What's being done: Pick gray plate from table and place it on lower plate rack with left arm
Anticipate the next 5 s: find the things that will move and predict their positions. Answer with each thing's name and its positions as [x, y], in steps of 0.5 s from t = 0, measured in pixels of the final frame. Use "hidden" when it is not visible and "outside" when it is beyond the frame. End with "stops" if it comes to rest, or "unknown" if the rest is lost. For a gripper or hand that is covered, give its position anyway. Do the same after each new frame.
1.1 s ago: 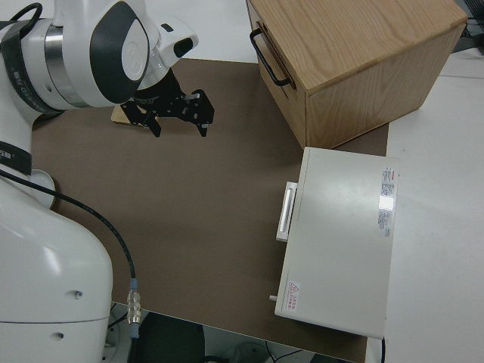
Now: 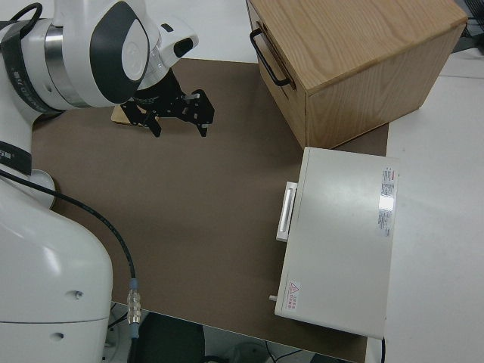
gray plate: [33, 191] [33, 191] [33, 191] [33, 191] [33, 191] [33, 191] [33, 191] [28, 185] [21, 175] [16, 167] hidden

